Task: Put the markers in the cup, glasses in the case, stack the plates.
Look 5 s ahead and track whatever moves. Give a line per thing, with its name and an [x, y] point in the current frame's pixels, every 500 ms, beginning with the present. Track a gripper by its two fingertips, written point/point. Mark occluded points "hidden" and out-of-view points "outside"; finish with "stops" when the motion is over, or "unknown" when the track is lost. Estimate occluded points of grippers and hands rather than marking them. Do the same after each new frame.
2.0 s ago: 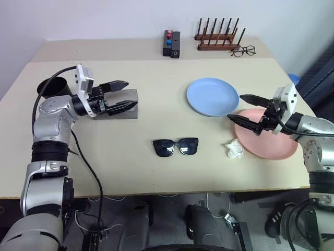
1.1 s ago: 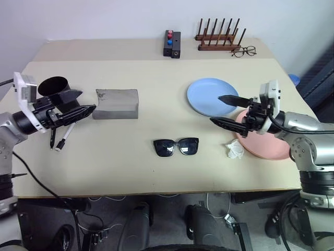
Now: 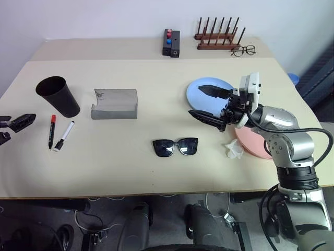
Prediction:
black marker with red cap: [51, 132] [51, 132] [50, 133] [46, 135] [41, 138] [30, 150] [37, 162] [37, 162] [44, 163] stops
white marker with black cap: [63, 136] [63, 136] [63, 136] [63, 136] [63, 136] [63, 136] [63, 136] [64, 137] [72, 138] stops
left gripper: [12, 117]/[36, 115] [40, 120]/[48, 118] [47, 127]/[51, 125] [46, 131]/[49, 130] [43, 137]/[45, 136] [35, 146]/[37, 147] [51, 153]/[53, 154] [56, 150]/[58, 151] [46, 150]/[49, 149] [42, 145]/[45, 145] [41, 146]/[44, 147]
right gripper: [198, 87]/[188, 111] [199, 89]/[189, 113] [201, 89]/[191, 113] [203, 89]/[193, 113] [205, 89]/[194, 113] stops

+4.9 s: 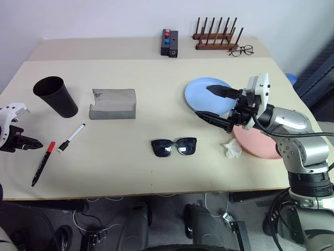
black marker with red cap: [44, 163] [44, 162] [44, 161] [48, 149] [60, 121] [47, 62] [29, 37] [32, 46] [44, 71] [57, 97] hidden
left gripper: [41, 145]/[43, 145] [42, 151]/[45, 151] [44, 157]/[46, 157] [49, 149]/[51, 150] [60, 123]/[62, 124] [50, 66]/[53, 67] [33, 41]/[37, 41] [32, 42]/[38, 43] [31, 49]/[45, 50] [30, 57]/[53, 57] [60, 92]/[79, 97]

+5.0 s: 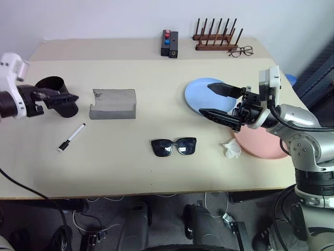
black marker with red cap: hidden hidden hidden [47, 87] [52, 89] [58, 92] [63, 95] stops
white marker with black cap: [72, 138] [72, 138] [72, 138] [75, 141] [75, 142] stops
left gripper: [60, 92]/[79, 97] [81, 123]/[90, 125] [85, 127]/[91, 131] [85, 132]/[88, 134] [86, 132]/[89, 133] [87, 130]/[90, 131] [91, 122]/[94, 123] [83, 121]/[91, 133] [84, 127]/[90, 144] [87, 134]/[90, 141] [89, 138]/[91, 141]

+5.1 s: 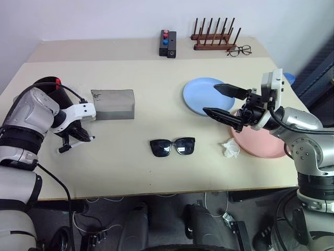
white marker with black cap: [76, 144] [96, 105] [80, 64] [35, 42] [44, 68] hidden hidden hidden hidden hidden hidden
grey glasses case: [114, 105] [114, 105] [114, 105] [114, 105] [114, 105] [114, 105] [114, 105] [115, 105] [116, 106] [118, 110] [105, 140]
left gripper: [89, 139]/[91, 141] [104, 96]/[106, 98] [81, 50]/[83, 52] [30, 26]/[33, 27] [39, 53]/[42, 54] [26, 49]/[55, 52] [78, 60]/[94, 71] [116, 100]/[122, 115] [119, 112]/[123, 120] [124, 122]/[126, 124] [108, 152]/[110, 154]
right gripper: [213, 86]/[202, 109] [213, 86]/[203, 109] [212, 85]/[203, 108] [211, 81]/[202, 105] [211, 81]/[201, 105] [211, 81]/[201, 105] [216, 86]/[207, 111] [226, 95]/[216, 119] [232, 95]/[220, 119] [231, 92]/[219, 116] [225, 104]/[217, 130]

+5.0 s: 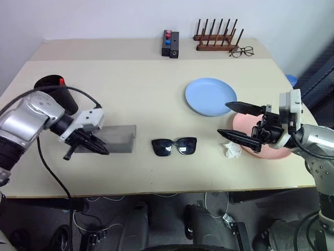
grey glasses case: [105, 140] [103, 151] [105, 154] [108, 152] stops
black sunglasses: [175, 147] [175, 147] [175, 147] [175, 147] [175, 147] [177, 146] [177, 144] [175, 140] [156, 121] [117, 126] [101, 149]
left gripper: [108, 152]/[110, 154] [106, 166]/[107, 172] [118, 153]/[115, 169] [149, 113]/[147, 135] [181, 127]/[177, 147] [178, 135]/[175, 155] [180, 141]/[178, 146] [177, 138]/[177, 141] [157, 117]/[158, 120] [120, 122]/[121, 126] [106, 146]/[105, 149]
right gripper: [225, 104]/[217, 130] [219, 115]/[215, 145] [216, 116]/[214, 148] [216, 112]/[212, 144] [224, 117]/[217, 146] [228, 117]/[219, 146] [229, 118]/[219, 147] [231, 116]/[220, 145] [229, 114]/[218, 142] [226, 111]/[216, 140] [223, 111]/[214, 140]

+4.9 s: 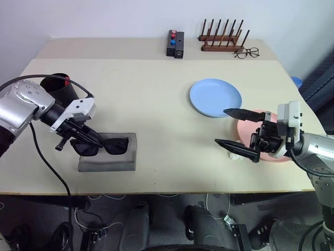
grey glasses case: [108, 152] [108, 152] [109, 153] [109, 156] [109, 154] [109, 155] [109, 155] [108, 156] [108, 156] [108, 159] [108, 162]
black sunglasses: [100, 146] [108, 157] [109, 158] [110, 160] [110, 159] [110, 159] [110, 159] [110, 159] [110, 159] [111, 158] hidden
left gripper: [104, 144]/[104, 147] [112, 154]/[111, 158] [114, 157]/[113, 162] [115, 153]/[107, 173] [117, 143]/[111, 163] [118, 135]/[115, 146] [119, 127]/[120, 130] [116, 129]/[117, 131] [114, 132]/[116, 134] [113, 141]/[114, 143] [112, 150]/[113, 153]

